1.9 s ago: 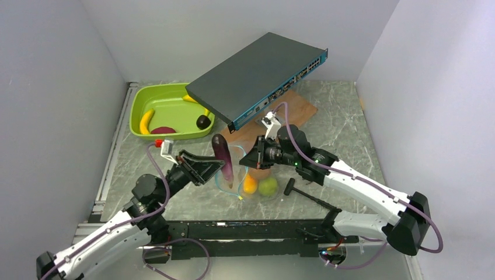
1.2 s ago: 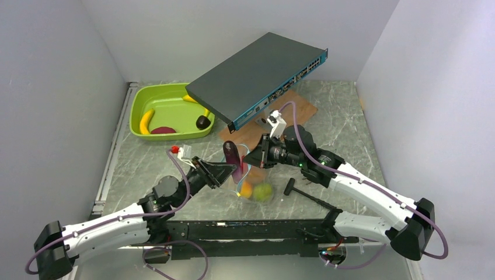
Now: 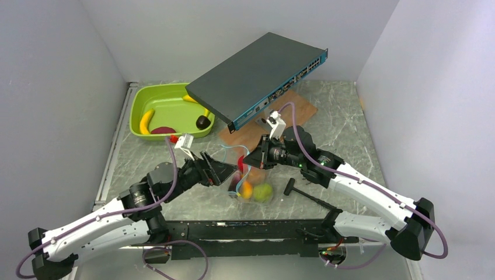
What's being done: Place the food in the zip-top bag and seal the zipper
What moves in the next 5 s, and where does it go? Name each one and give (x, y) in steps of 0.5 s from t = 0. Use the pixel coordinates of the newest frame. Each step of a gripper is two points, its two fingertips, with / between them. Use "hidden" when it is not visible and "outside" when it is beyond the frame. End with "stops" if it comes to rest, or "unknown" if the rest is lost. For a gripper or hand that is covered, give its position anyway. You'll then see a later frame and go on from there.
robot's left gripper: (224, 165)/(237, 166) (212, 173)/(226, 172) (218, 177)/(226, 176) (185, 163)/(206, 161) (163, 159)/(186, 153) (156, 137)/(167, 123) (176, 103)/(183, 92) (192, 122)/(201, 111) (200, 122)/(206, 115) (190, 116)/(191, 115) (184, 117)/(193, 108)

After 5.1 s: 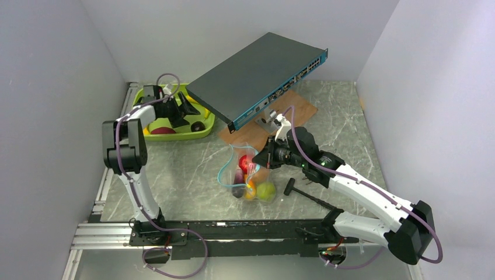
dark round plum: (198, 127) (199, 126) (199, 126) (180, 113) (192, 132) (214, 161) (241, 168) (245, 174) (253, 182) (260, 188) (260, 188)
robot's left gripper: (189, 122)/(200, 113) (195, 129)/(204, 124) (195, 127)/(203, 122) (170, 108)/(178, 103) (178, 145)/(186, 141) (207, 164)/(214, 164) (234, 163)/(243, 166) (235, 165)/(247, 168) (220, 163)/(241, 167) (179, 164)/(202, 163) (138, 129)/(164, 123)

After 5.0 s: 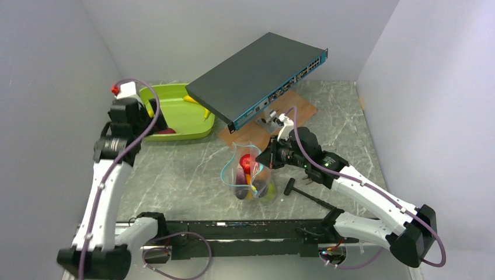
yellow banana: (145, 121) (145, 121) (145, 121) hidden (145, 122) (145, 123) (148, 125) (154, 124) (161, 120) (193, 153) (222, 180)
dark red sweet potato: (163, 131) (163, 131) (163, 131) (166, 133) (166, 133) (166, 133) (168, 133) (177, 127) (189, 126) stops
robot's left gripper: (136, 127)/(161, 120) (139, 107)/(158, 98) (149, 118)/(167, 112) (158, 132)/(176, 128) (158, 132)/(163, 131) (137, 123)/(153, 120) (140, 126)/(155, 124) (151, 121)/(156, 121) (150, 108)/(156, 107) (194, 153)/(198, 153) (224, 170)/(224, 174)

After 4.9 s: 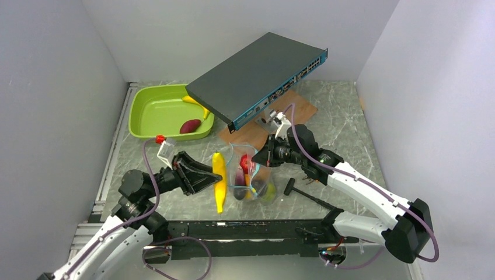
clear zip-top bag with blue zipper: (250, 175) (253, 176) (253, 176) (253, 176) (252, 176) (252, 176) (247, 179) (227, 188) (221, 191) (219, 181) (224, 180)
purple eggplant: (240, 185) (241, 186) (241, 186) (241, 186) (241, 188) (241, 188) (237, 191) (215, 199) (209, 201) (211, 189) (216, 185)
dark round plum: (260, 188) (260, 188) (260, 188) (260, 188) (260, 188) (260, 188) (256, 192) (232, 207) (226, 210) (229, 198) (235, 191)
yellow banana: (220, 181) (241, 168) (240, 166) (243, 172) (246, 176) (246, 176) (243, 180) (223, 190) (218, 192) (217, 177) (220, 173)
green round fruit: (267, 192) (267, 192) (267, 192) (267, 192) (267, 192) (267, 192) (263, 196) (235, 212) (227, 216) (234, 199) (243, 190)
red tomato: (247, 162) (247, 162) (247, 162) (247, 162) (247, 162) (247, 162) (247, 164) hidden (217, 178) (217, 165) (220, 164)
brown potato: (261, 174) (261, 174) (261, 174) (261, 174) (261, 174) (261, 174) (258, 179) (237, 192) (231, 194) (233, 182) hidden
robot's left gripper: (221, 171)/(221, 175) (238, 154)/(241, 159) (234, 151)/(238, 155) (238, 159)/(242, 163) (225, 150)/(241, 161) (224, 164)/(239, 169) (234, 170)/(234, 170) (221, 176)/(221, 176) (214, 177)/(214, 177) (201, 171)/(202, 171) (198, 178)/(203, 177)
robot's right gripper: (252, 159)/(253, 159) (251, 160)/(252, 160) (251, 161)/(251, 161) (251, 162)/(251, 162) (251, 162)/(251, 162) (252, 163)/(252, 162) (243, 169)/(244, 169) (221, 181)/(222, 179) (219, 183)/(226, 176) (217, 170)/(217, 170) (220, 174)/(221, 174)

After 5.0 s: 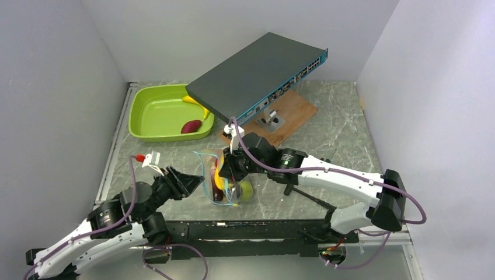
clear zip-top bag with blue zipper: (224, 180) (222, 189) (225, 186) (228, 184) (229, 183) (229, 185) (233, 191) (234, 190) (224, 173) (214, 168) (213, 171)
purple eggplant: (217, 186) (214, 199) (217, 197) hidden hidden (223, 198) (227, 207) (232, 207) hidden hidden hidden
dark round plum: (236, 191) (231, 199) (234, 197) (236, 195) (238, 193) (238, 193) (240, 202) (241, 203) hidden hidden hidden
yellow banana: (220, 173) (215, 182) (221, 178) hidden hidden (223, 187) (224, 196) (224, 199) (225, 171) (219, 166) (212, 164)
orange mango: hidden (222, 203) hidden hidden hidden (230, 197) (235, 207) (241, 208) hidden hidden hidden
red tomato: (220, 165) hidden hidden hidden hidden hidden hidden hidden hidden (193, 152) (200, 155)
brown potato: hidden (230, 184) (235, 182) (237, 180) (239, 179) hidden (239, 186) hidden hidden hidden hidden
robot's left gripper: (196, 177)/(203, 176) (213, 169)/(217, 171) (220, 184)/(221, 186) (226, 183)/(229, 193) (235, 180)/(239, 191) (232, 181)/(233, 183) (237, 196)/(237, 198) (235, 202)/(237, 209) (221, 178)/(229, 191) (220, 170)/(230, 184) (219, 165)/(233, 177)
robot's right gripper: (220, 174)/(220, 173) (218, 173)/(218, 173) (222, 171)/(223, 171) (224, 169)/(224, 169) (227, 169)/(227, 169) (232, 166)/(232, 166) (232, 163)/(232, 163) (237, 158)/(238, 158) (236, 159)/(236, 159) (230, 157)/(230, 157) (224, 162)/(224, 162)

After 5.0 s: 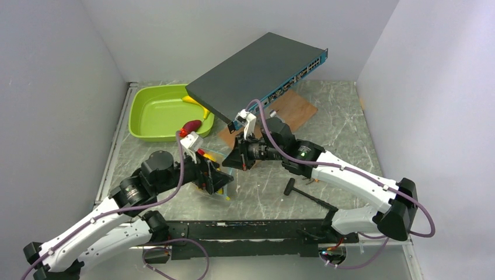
clear zip-top bag with blue zipper: (213, 172) (221, 175) (221, 178) (218, 182) (218, 186) (220, 186) (222, 185) (223, 182) (222, 179) stops
purple eggplant: hidden (209, 184) (211, 191) (210, 199) hidden hidden hidden hidden hidden (207, 193) (207, 193)
dark round plum: hidden (220, 198) (222, 201) (226, 203) (229, 205) (231, 203) (232, 200) (234, 197) (234, 192) stops
yellow banana: (212, 164) (225, 178) (224, 181) (218, 188) (219, 194) (223, 187) (226, 183) (229, 180) stops
green round fruit: hidden (227, 204) (229, 205) (232, 204) (234, 206) (234, 209) (236, 207) (238, 203) (239, 199) stops
orange mango: hidden hidden hidden hidden (216, 209) (216, 207) (218, 207) (221, 205) (222, 202) stops
red tomato: (201, 155) hidden hidden (215, 169) hidden (211, 182) (212, 182) hidden hidden (204, 184) (203, 186)
robot's left gripper: (219, 164)/(232, 176) (224, 158)/(237, 165) (200, 159)/(210, 171) (208, 185)/(213, 206) (212, 195)/(213, 203) (214, 191)/(214, 191) (222, 188)/(222, 188) (225, 186)/(225, 186) (223, 176)/(228, 183) (237, 161)/(241, 182) (237, 169)/(237, 188)
robot's right gripper: (223, 163)/(223, 163) (220, 165)/(220, 165) (222, 164)/(222, 164) (220, 173)/(220, 173) (221, 178)/(221, 178) (219, 177)/(227, 167) (236, 179)/(244, 161) (240, 190)/(242, 174) (239, 178)/(239, 177) stops

